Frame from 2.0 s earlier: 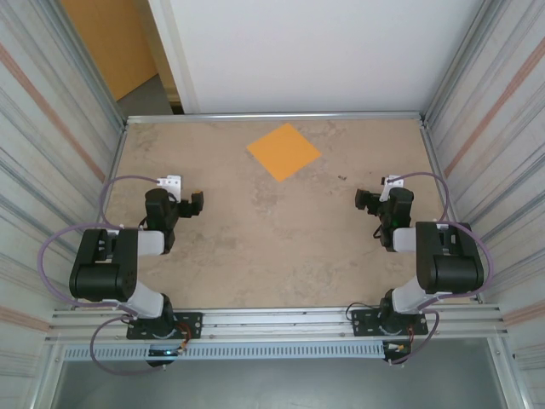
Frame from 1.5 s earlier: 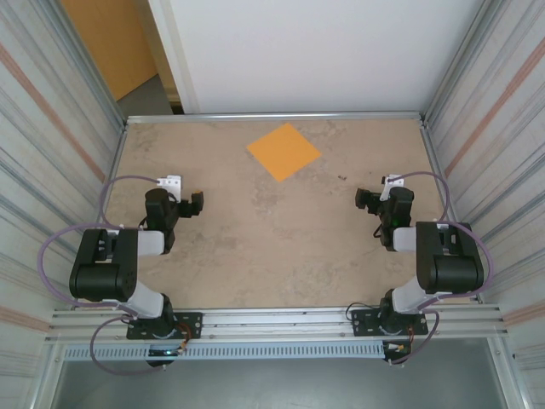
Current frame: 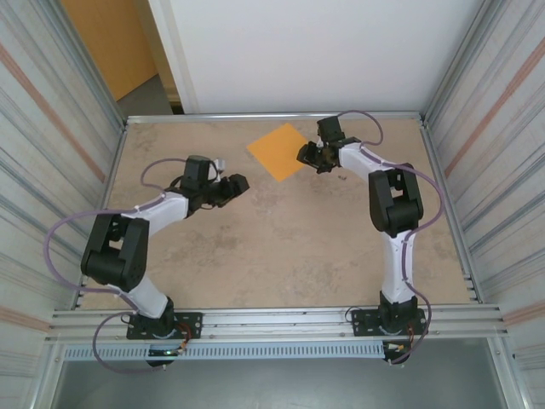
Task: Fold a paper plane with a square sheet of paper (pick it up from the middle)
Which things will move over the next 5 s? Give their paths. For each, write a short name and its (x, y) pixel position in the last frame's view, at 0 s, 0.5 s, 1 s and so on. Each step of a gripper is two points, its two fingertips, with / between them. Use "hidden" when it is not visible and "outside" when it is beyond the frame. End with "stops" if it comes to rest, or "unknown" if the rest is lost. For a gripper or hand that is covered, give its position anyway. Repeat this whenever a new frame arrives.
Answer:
orange square paper sheet: (284, 152) (284, 152) (284, 161) (286, 195) (288, 213) (289, 221) (289, 226) (287, 232) (287, 233) (284, 231) (281, 226)
robot's left gripper: (237, 193)/(248, 186) (246, 192)/(255, 185) (246, 192)/(255, 185) (248, 197)/(255, 191) (250, 209)/(256, 204) (252, 216)/(257, 211) (252, 216)/(258, 211) (259, 220)/(261, 218) (264, 229)/(266, 228) stops
robot's right gripper: (301, 158)/(311, 163) (303, 154)/(309, 157) (304, 159)/(309, 162) (306, 211)/(312, 215) (300, 189)/(306, 193) (291, 193)/(297, 195) (301, 200)/(307, 204) (309, 206)/(314, 210) (309, 229)/(312, 231) (306, 229)/(309, 231) (301, 225)/(304, 226)

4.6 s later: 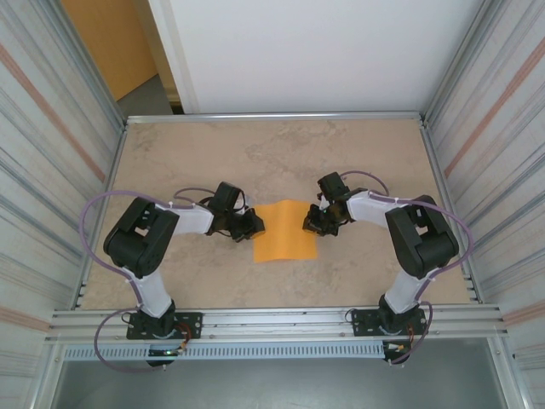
orange square paper sheet: (284, 230) (281, 224) (278, 220) (273, 221) (272, 225) (265, 210) (271, 191) (269, 189) (272, 189) (286, 189) (278, 205)
robot's left gripper: (264, 231)/(266, 230) (264, 229)/(268, 226) (265, 222)/(276, 215) (264, 224)/(276, 215) (262, 228)/(271, 222) (258, 210)/(262, 207) (264, 191)/(266, 188) (260, 190)/(262, 188) (259, 192)/(262, 188) (227, 200)/(240, 185) (227, 208)/(240, 194)
robot's right gripper: (305, 229)/(308, 230) (298, 224)/(301, 225) (293, 220)/(296, 221) (280, 223)/(284, 225) (281, 222)/(285, 224) (294, 198)/(306, 206) (276, 188)/(287, 196) (279, 183)/(284, 187) (280, 187)/(280, 187) (300, 180)/(300, 181) (270, 196)/(270, 197)

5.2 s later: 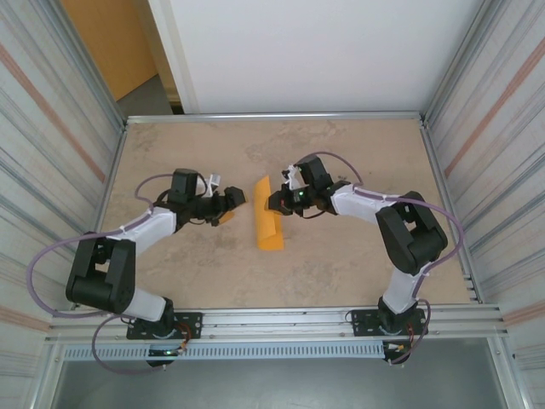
robot's left gripper: (234, 212)/(247, 201) (250, 222)/(264, 214) (258, 220)/(271, 214) (260, 223)/(269, 219) (259, 224)/(268, 220) (259, 225)/(270, 221) stops
robot's right gripper: (266, 207)/(266, 207) (276, 209)/(276, 210) (279, 210)/(280, 210) (278, 210)/(280, 212) (293, 199)/(297, 202) (300, 204)/(305, 208) (303, 206)/(308, 209) (303, 206)/(308, 209) (288, 207)/(291, 209) (280, 210)/(281, 211) (281, 215)/(282, 216)

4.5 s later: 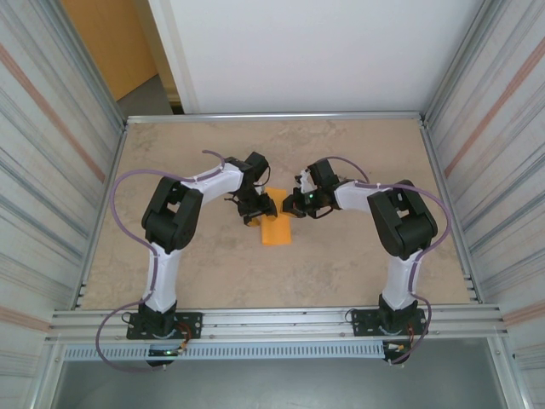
robot's left gripper: (259, 228)/(272, 224) (259, 228)/(272, 224) (259, 226)/(272, 222) (259, 202)/(271, 198) (279, 214)/(283, 213) (280, 219)/(280, 219) (274, 223)/(275, 223) (258, 226)/(259, 225) (270, 215)/(271, 215) (267, 215)/(267, 215) (262, 209)/(262, 209)
robot's right gripper: (280, 210)/(281, 211) (281, 215)/(282, 216) (284, 219)/(284, 219) stops

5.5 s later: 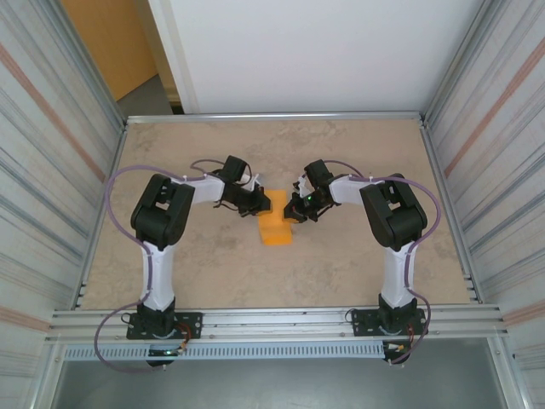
robot's left gripper: (271, 210)/(272, 210) (249, 197)/(249, 197) (275, 199)/(275, 199) (256, 189)/(256, 188) (267, 197)/(268, 197) (272, 228)/(273, 228) (260, 234)/(261, 234) (272, 227)/(272, 227) (271, 239)/(272, 239) (259, 245)/(259, 245) (263, 215)/(265, 213)
robot's right gripper: (285, 221)/(285, 221) (285, 221)/(285, 221) (285, 221)/(285, 221) (285, 221)/(286, 221) (285, 221)/(286, 222) (285, 221)/(286, 222) (285, 221)/(286, 222) (285, 221)/(286, 222) (285, 221)/(286, 222) (285, 221)/(285, 221) (281, 208)/(288, 210)

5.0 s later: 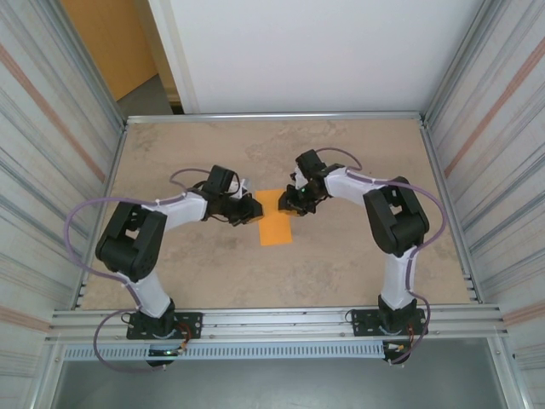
robot's right gripper: (280, 210)/(286, 212) (296, 223)/(306, 227) (291, 224)/(300, 228) (287, 230)/(296, 235) (285, 234)/(293, 238) (284, 235)/(293, 239) (285, 236)/(292, 239) (283, 232)/(289, 235) (283, 229)/(288, 232) (287, 235)/(287, 235) (278, 226)/(278, 226)

